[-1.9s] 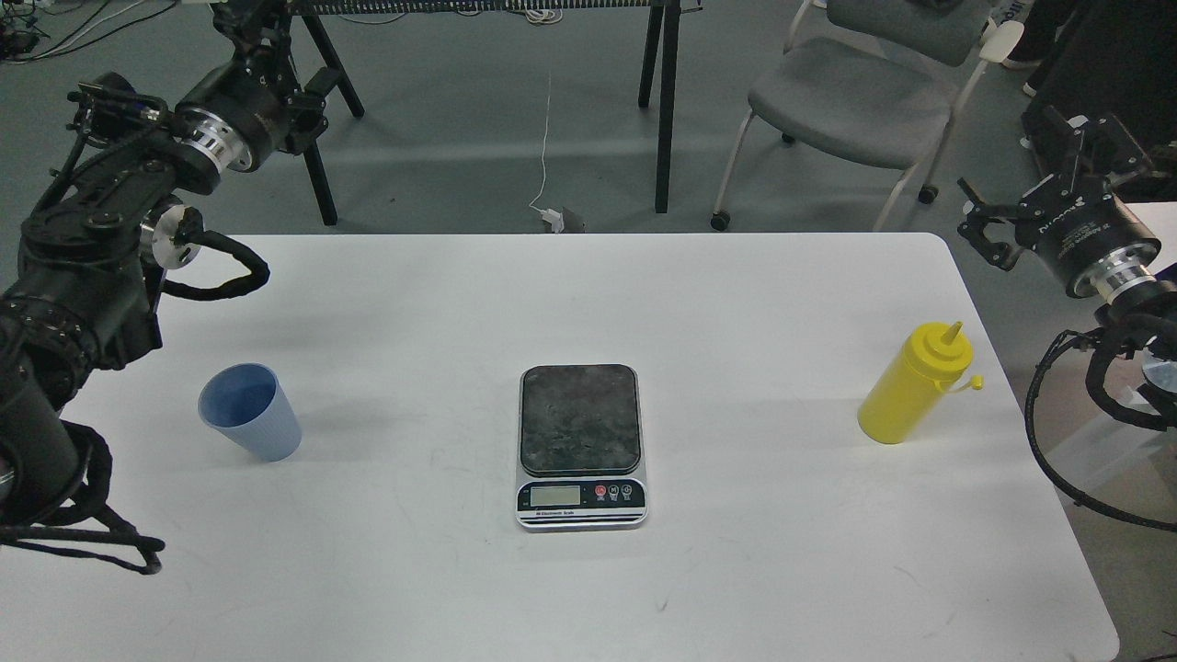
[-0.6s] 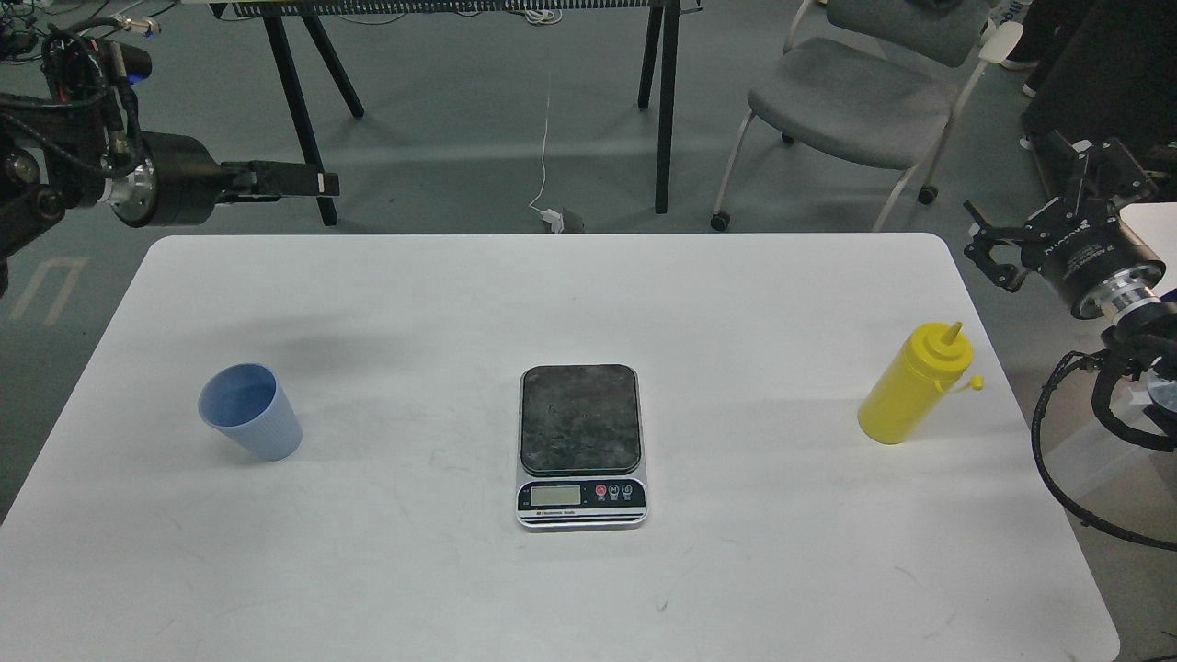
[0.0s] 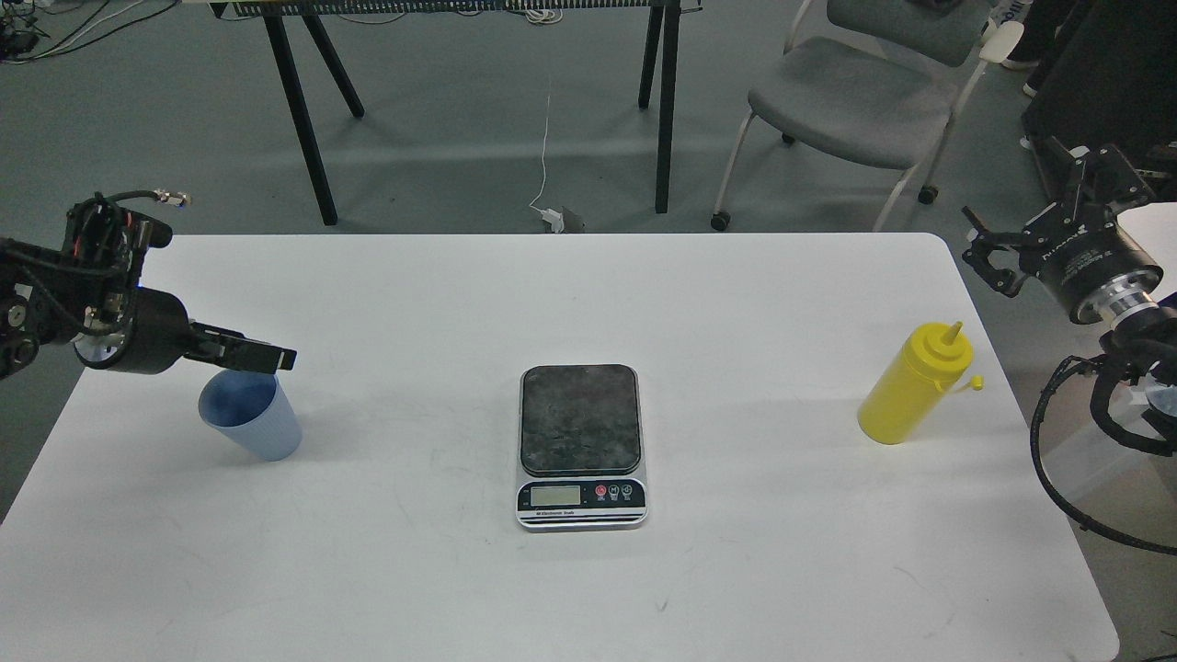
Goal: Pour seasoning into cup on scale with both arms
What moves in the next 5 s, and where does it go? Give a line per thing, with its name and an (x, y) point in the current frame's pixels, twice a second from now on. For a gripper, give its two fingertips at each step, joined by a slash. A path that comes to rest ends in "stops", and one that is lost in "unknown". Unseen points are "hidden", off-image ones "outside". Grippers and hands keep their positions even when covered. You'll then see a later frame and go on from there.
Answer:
blue plastic cup: (250, 410) (250, 410) (250, 410) (245, 405) (253, 408) (391, 310) (567, 339) (593, 348) (594, 377) (585, 391) (611, 395)
robot's left gripper: (288, 360)/(228, 342) (228, 387)/(162, 373) (235, 390)/(198, 382) (211, 384)/(207, 383) (226, 387)/(222, 385) (359, 277)/(357, 276) (569, 302)/(568, 300) (592, 314)/(590, 311) (578, 340)/(576, 336) (578, 361)/(574, 355) (600, 364)/(583, 342)
robot's right gripper: (1051, 141)/(971, 203) (1043, 142)/(963, 204) (1039, 143)/(960, 205) (1040, 144)/(961, 206) (1038, 148)/(959, 208) (1041, 153)/(963, 213) (1050, 157)/(970, 216) (1048, 160)/(968, 218) (1047, 161)/(966, 219) (1042, 162)/(962, 220) (1037, 167)/(958, 224)

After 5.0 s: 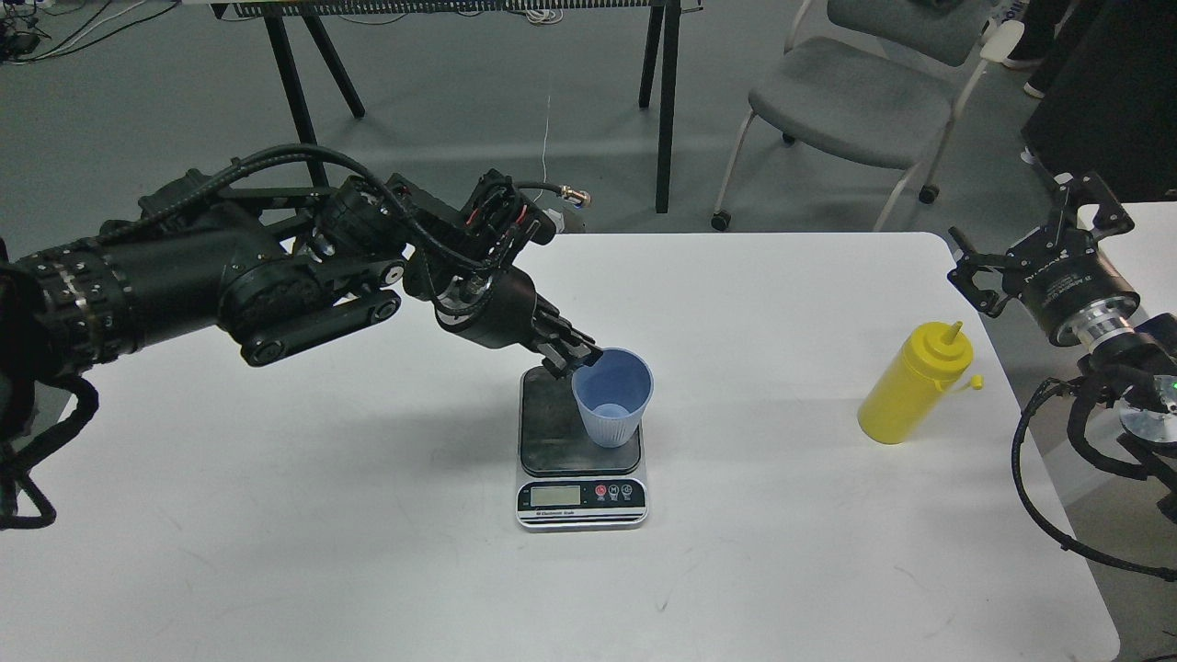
yellow squeeze bottle: (914, 384) (914, 384) (914, 384) (914, 384) (906, 375) (910, 374) (914, 378) (914, 379) (884, 349) (831, 301) (778, 252)
robot's left gripper: (601, 364)/(583, 340) outside outside outside outside/(299, 0) outside/(290, 5) outside/(289, 8) outside/(297, 11) stops
robot's right gripper: (1037, 167)/(958, 224) (1061, 174)/(979, 229) (1123, 342)/(1038, 386) (970, 420)/(897, 457) (943, 362)/(869, 399) (957, 371)/(882, 408) (993, 364)/(914, 397) (985, 358)/(906, 386) (939, 338)/(899, 352) (942, 296)/(920, 307) (729, 263)/(736, 277)

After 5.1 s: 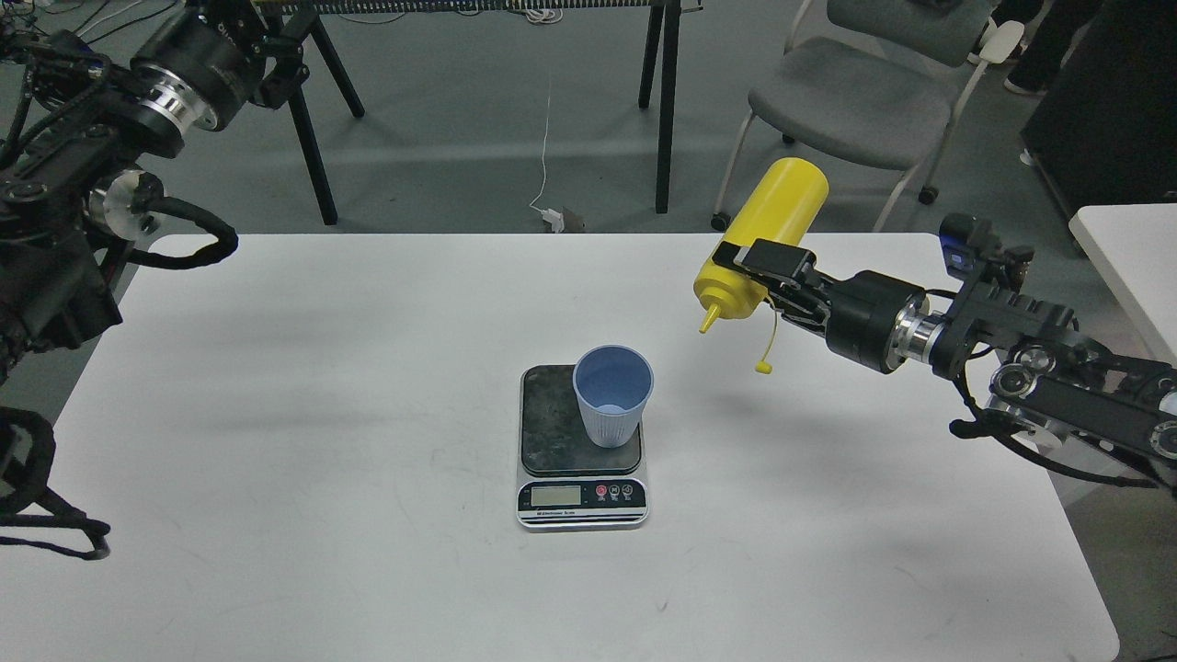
yellow squeeze bottle: (761, 241) (708, 199) (662, 235) (678, 227) (720, 211) (762, 196) (823, 243) (883, 317) (889, 342) (866, 364) (855, 375)
robot's right gripper: (717, 253)/(727, 264) (667, 246)/(683, 247) (635, 279)/(651, 277) (645, 267)/(661, 265) (634, 275)/(651, 272) (702, 214)/(715, 225) (930, 190)/(906, 213) (917, 292)/(890, 306) (906, 315)/(879, 327) (879, 325)/(848, 339) (884, 331)/(832, 355)

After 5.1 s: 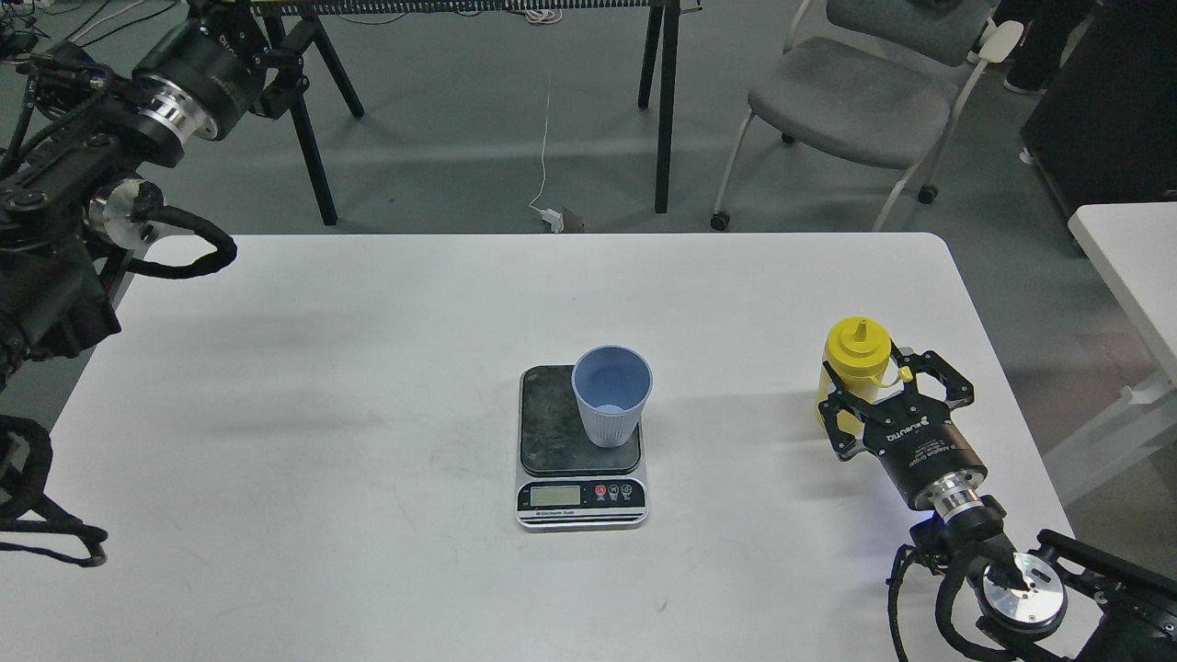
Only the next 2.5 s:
robot's left gripper: outside/(306, 22) outside/(316, 23) outside/(318, 17) outside/(312, 8) outside/(282, 9) outside
robot's right gripper: (888, 336)/(828, 364) (908, 357)/(832, 392) (1125, 390)/(1041, 434) (1168, 30)/(1113, 119) (880, 32)/(830, 115) outside/(796, 79)

